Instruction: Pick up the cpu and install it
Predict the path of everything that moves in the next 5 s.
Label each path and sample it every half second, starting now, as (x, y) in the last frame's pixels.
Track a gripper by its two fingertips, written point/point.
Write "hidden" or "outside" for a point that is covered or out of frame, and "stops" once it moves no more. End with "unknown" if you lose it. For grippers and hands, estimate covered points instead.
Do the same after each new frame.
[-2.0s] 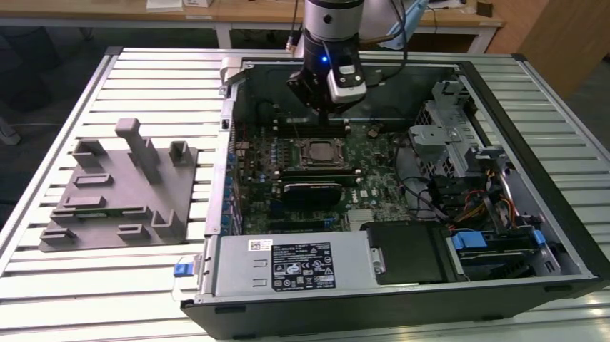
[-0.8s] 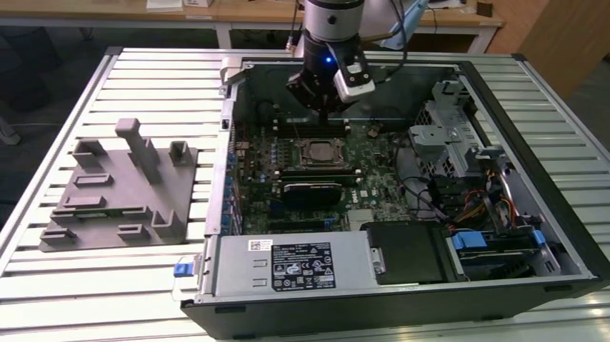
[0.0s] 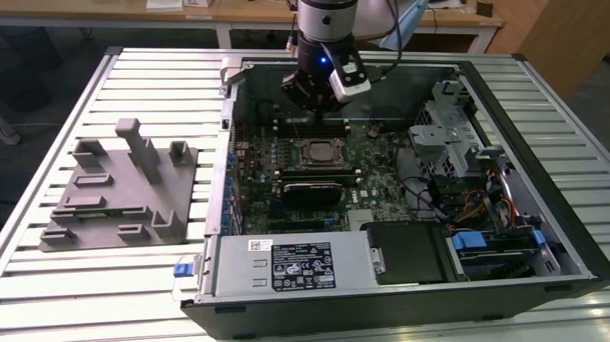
gripper: (317, 129)/(317, 129) (313, 129)/(313, 129) (313, 129)/(312, 129) (310, 130)/(310, 130) (309, 130)/(309, 130) (308, 130)/(308, 130) stops

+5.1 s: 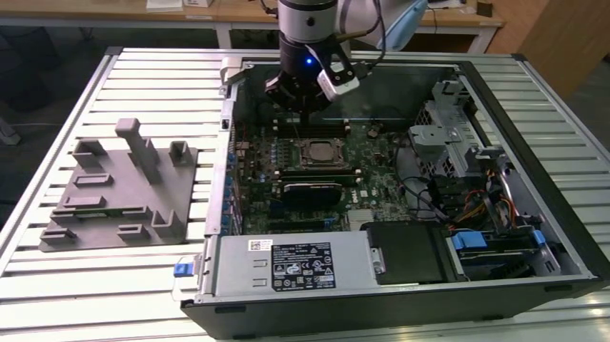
gripper: (303, 130)/(303, 130) (302, 130)/(302, 130) (300, 130)/(300, 130) (299, 130)/(299, 130) (299, 130)/(299, 130) (299, 131)/(298, 131) (298, 131)/(297, 131) (295, 131)/(294, 131) (290, 131)/(289, 131) (286, 129)/(286, 129) (284, 125)/(284, 125)

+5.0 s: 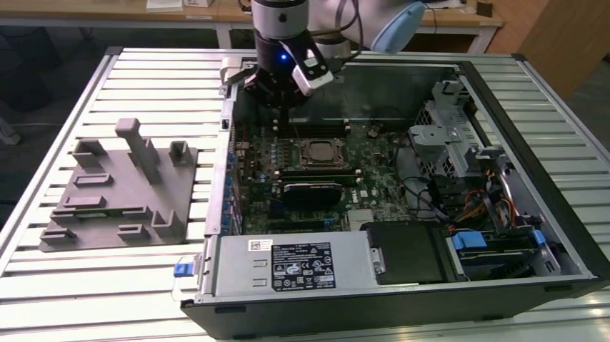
metal CPU socket lever: (296, 132) (297, 131) (301, 130) (316, 133) stops
gripper: (284, 125)/(284, 125) (286, 123)/(285, 123) (297, 123)/(297, 123) (309, 123)/(308, 123) (310, 123)/(310, 123) (313, 124)/(313, 124) (317, 127)/(317, 127) (319, 130)/(319, 130) (320, 131)/(320, 131) stops

